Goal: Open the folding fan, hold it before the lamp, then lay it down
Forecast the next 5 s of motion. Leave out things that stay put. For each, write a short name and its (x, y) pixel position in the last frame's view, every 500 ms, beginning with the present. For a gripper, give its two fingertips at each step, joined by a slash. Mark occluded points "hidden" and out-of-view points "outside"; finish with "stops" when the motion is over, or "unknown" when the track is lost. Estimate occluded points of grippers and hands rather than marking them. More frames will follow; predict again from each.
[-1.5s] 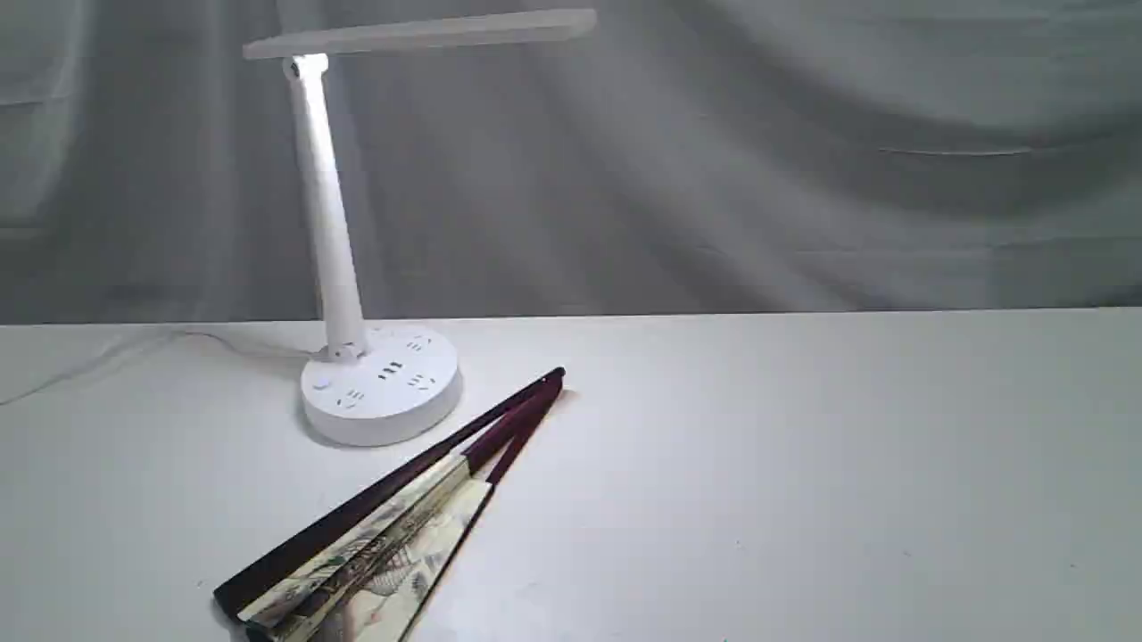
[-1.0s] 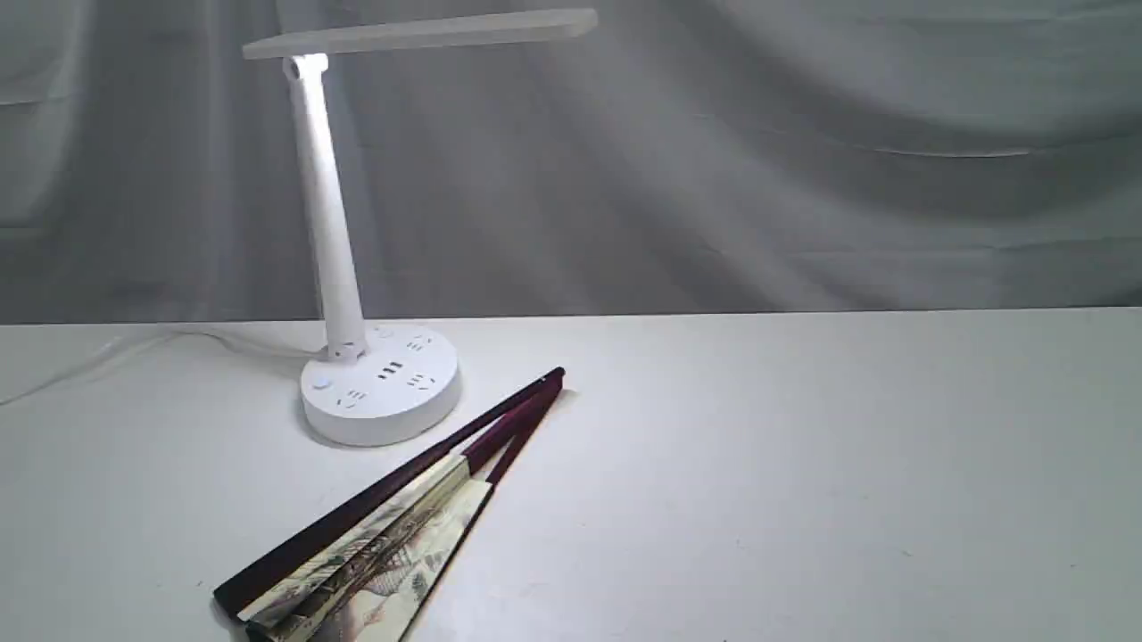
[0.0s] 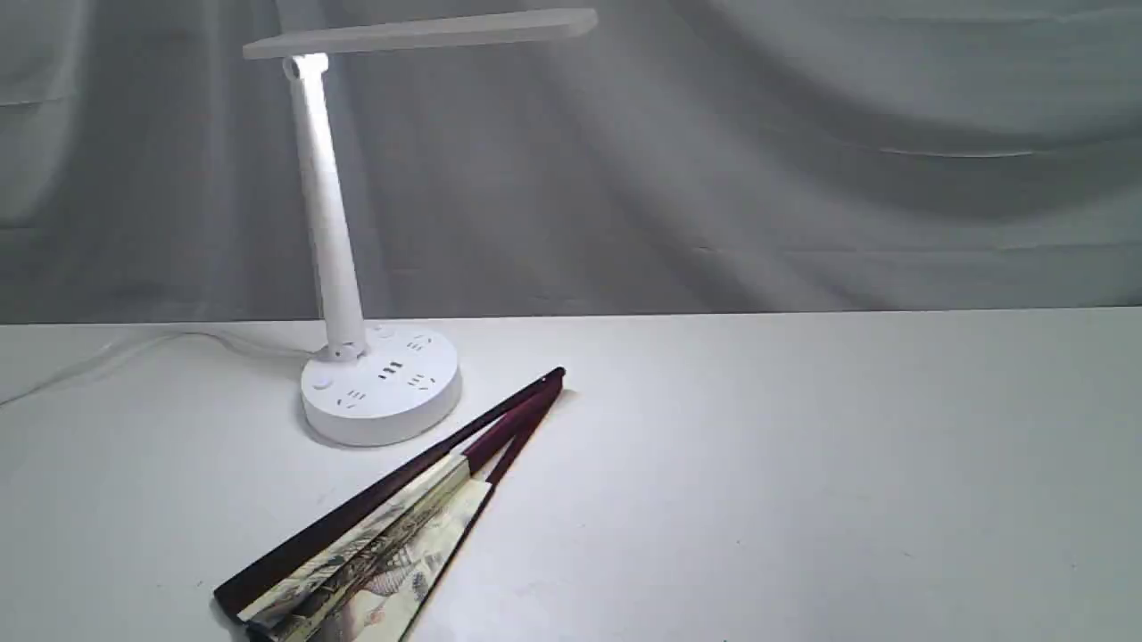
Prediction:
painted folding fan: (385, 533) (385, 533) (385, 533) (385, 533) (385, 533) (385, 533) (385, 533) (385, 533) (413, 541) (495, 578) (562, 592)
robot's left gripper: outside outside (22, 428)/(31, 428) (115, 465)/(122, 465) (225, 491)/(266, 501) (315, 520)/(375, 548) (324, 534)/(384, 561) (327, 563)/(382, 596) (342, 582)/(363, 619) (406, 614)/outside (480, 582)/outside
robot's right gripper: outside outside outside (1065, 451)/(1065, 451) (985, 495)/(1045, 485) (969, 512)/(1039, 503) (968, 513)/(1039, 504) (964, 515)/(1034, 508) (963, 516)/(1033, 508) (959, 515)/(1026, 503) (929, 511)/(991, 497)

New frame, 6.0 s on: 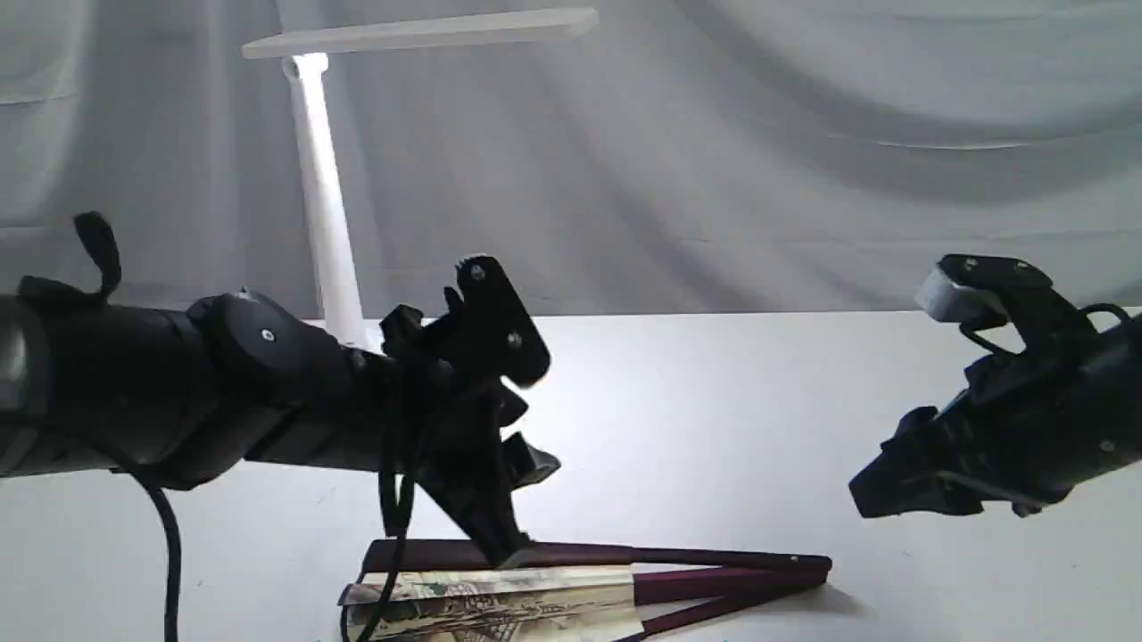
painted folding fan: (562, 596) (562, 596) (562, 596) (562, 596) (562, 596) (562, 596) (565, 598) (567, 595) (571, 579) (596, 519) (623, 481)
robot's left gripper: (529, 417)/(557, 475) (493, 548)/(540, 585) outside outside (348, 625)/(411, 639) stops
robot's right gripper: (860, 508)/(911, 500) (831, 503)/(877, 497) (734, 474)/(776, 468) (688, 499)/(723, 496) (632, 536)/(662, 533) (593, 535)/(625, 534) (592, 565)/(621, 566) (599, 572)/(614, 573) (597, 567)/(606, 568) (649, 483)/(654, 485) (670, 471)/(675, 474)

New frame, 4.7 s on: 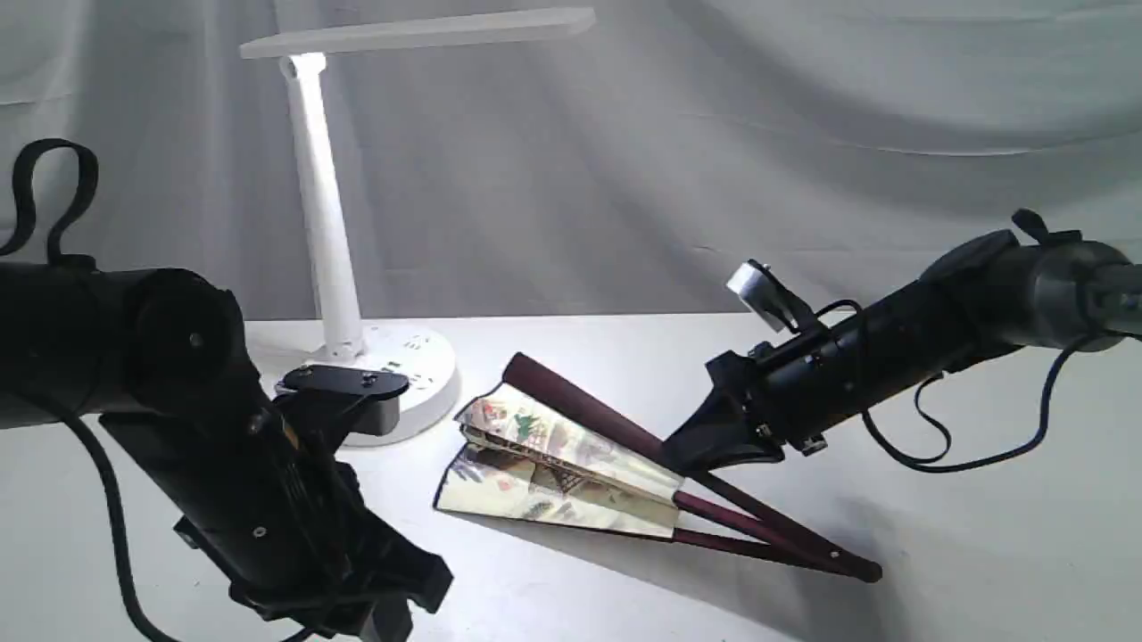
painted folding fan: (616, 476) (650, 473) (708, 455) (736, 429) (720, 393) (705, 368) (697, 361) (692, 353) (674, 345) (658, 353) (663, 375)
robot's left gripper: (350, 625)/outside (352, 622)/outside (345, 567)/(392, 589) (388, 458)/(434, 476) (443, 399)/(487, 398) (510, 448)/(543, 398) (553, 443)/(565, 386) (589, 381)/(595, 330) (591, 405)/(595, 353) (596, 380)/(596, 353) (596, 358)/(595, 353)
robot's right gripper: (664, 466)/(669, 468) (675, 466)/(680, 469) (783, 444)/(787, 448) (792, 419)/(797, 423) (775, 369)/(778, 374) (755, 355)/(758, 360) (754, 352)/(757, 357) (753, 345)/(756, 350) (734, 334)/(737, 340) (708, 341)/(711, 346) (707, 356)/(711, 361)

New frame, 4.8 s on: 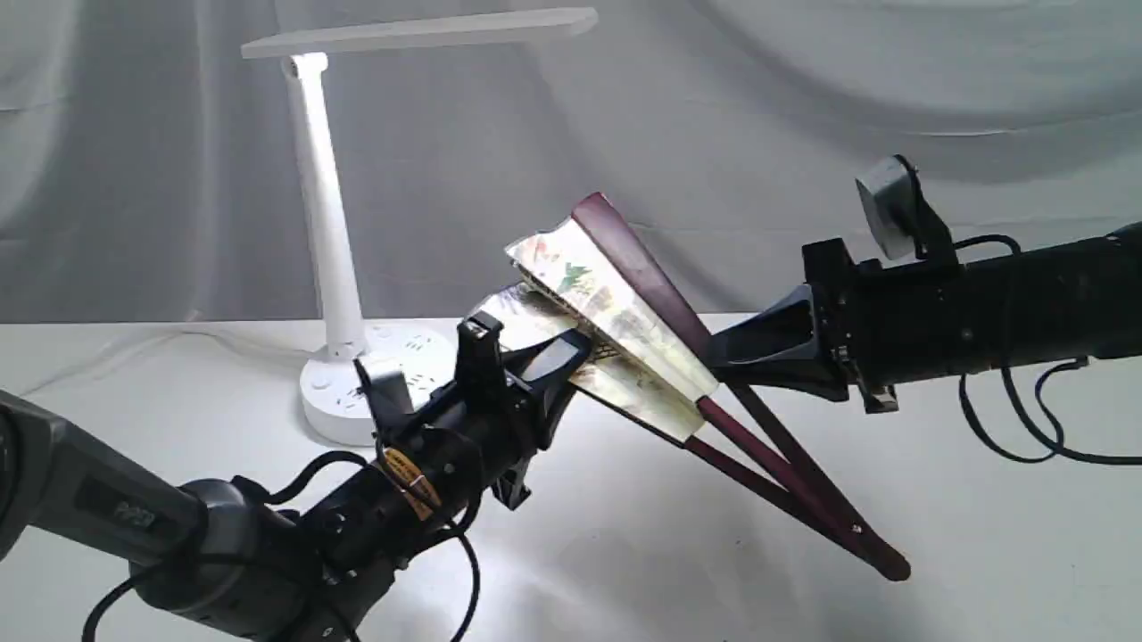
painted folding fan: (655, 362) (676, 395) (690, 423) (679, 436) (668, 449) (664, 448) (688, 427) (733, 392) (797, 384) (843, 376) (852, 364)
robot's left gripper: (592, 355)/(591, 349) (612, 372)/(611, 369) (649, 399)/(649, 397) (645, 437)/(645, 435) (631, 444)/(631, 442) (621, 427)/(621, 425) (610, 411)/(610, 409) (596, 385)/(596, 383) (602, 372)/(602, 370) (623, 362)/(623, 360) (612, 353)/(612, 351)
robot's right gripper: (707, 356)/(711, 361) (700, 351)/(718, 378) (698, 354)/(720, 385) (690, 400)/(708, 431) (695, 410)/(700, 417) (699, 398)/(703, 404) (759, 375)/(763, 382) (878, 346)/(881, 355) (1002, 369)/(1007, 382) (1093, 379)/(1098, 394) outside

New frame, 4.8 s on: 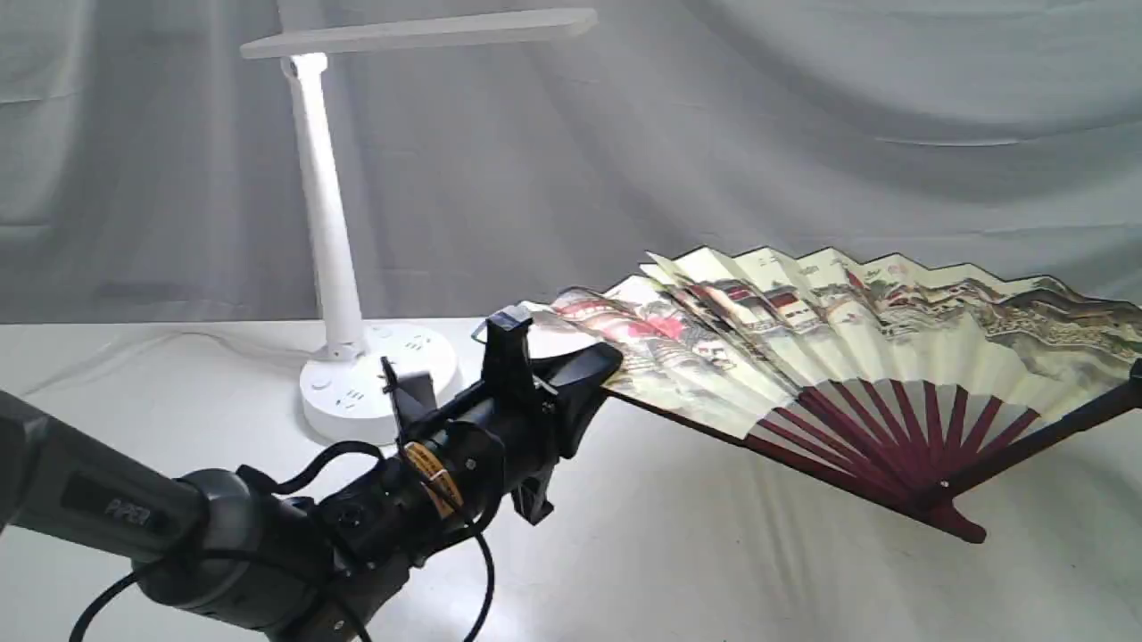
painted folding fan: (856, 367) (846, 358) (839, 374) (821, 356) (758, 314) (653, 269) (547, 229) (526, 203) (522, 152) stops
robot's left gripper: (615, 355)/(614, 353) (602, 347)/(602, 345) (588, 386)/(588, 384) (575, 360)/(575, 358) (507, 335)/(506, 332) (380, 299)/(378, 295) (274, 262)/(272, 259) (245, 268)/(244, 265) (213, 209)/(210, 205) stops
robot's right gripper: outside outside outside outside (1119, 332)/(1119, 350) (994, 283)/(993, 300) (892, 234)/(890, 250) (883, 203)/(881, 219) (901, 130)/(898, 147) stops

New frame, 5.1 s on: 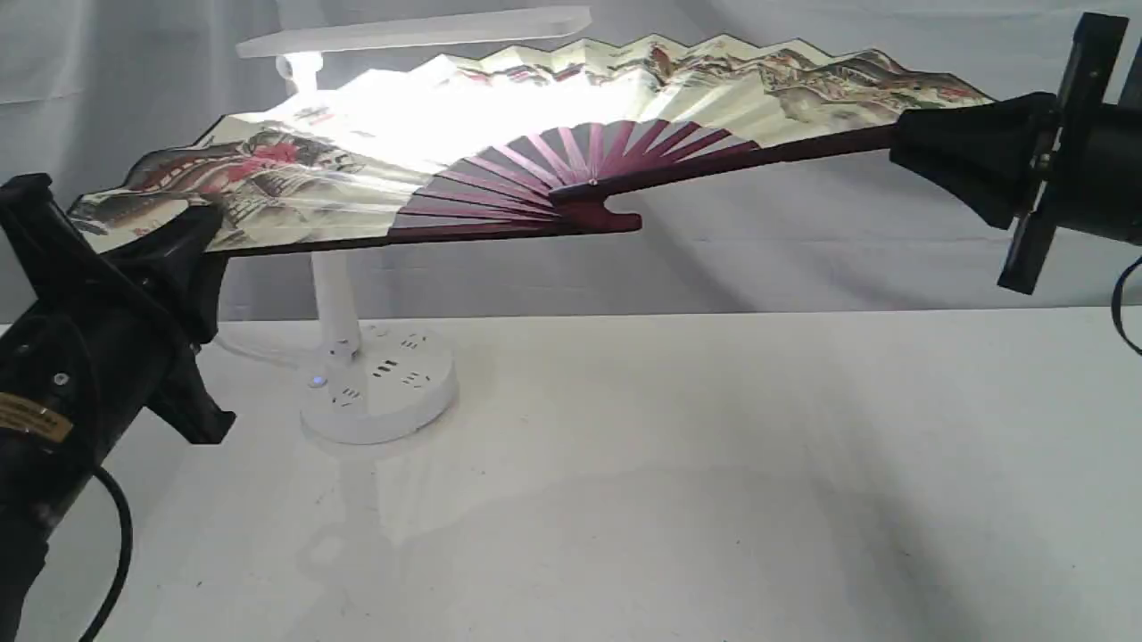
painted folding fan: (521, 146) (521, 148) (521, 148) (521, 166) (572, 265) (623, 359) (677, 422) (710, 435) (722, 443) (723, 448) (734, 459)
robot's left gripper: (212, 219)/(210, 215) (212, 219)/(210, 215) (212, 219)/(210, 215) (213, 245)/(211, 241) (250, 319)/(249, 315) (328, 384)/(327, 380) (388, 445)/(387, 442) (427, 451)/(427, 448) (448, 470)/(448, 468) (446, 474)/(443, 452) (453, 498)/(445, 430)
robot's right gripper: (900, 130)/(898, 147) (900, 131)/(897, 147) (900, 131)/(897, 147) (893, 154)/(891, 170) (909, 241)/(910, 256) (992, 374)/(992, 390) (1032, 447)/(1035, 464) (1048, 451)/(1053, 468) (1034, 482)/(1037, 497) (1044, 502)/(1055, 536) (1046, 495)/(1070, 562)

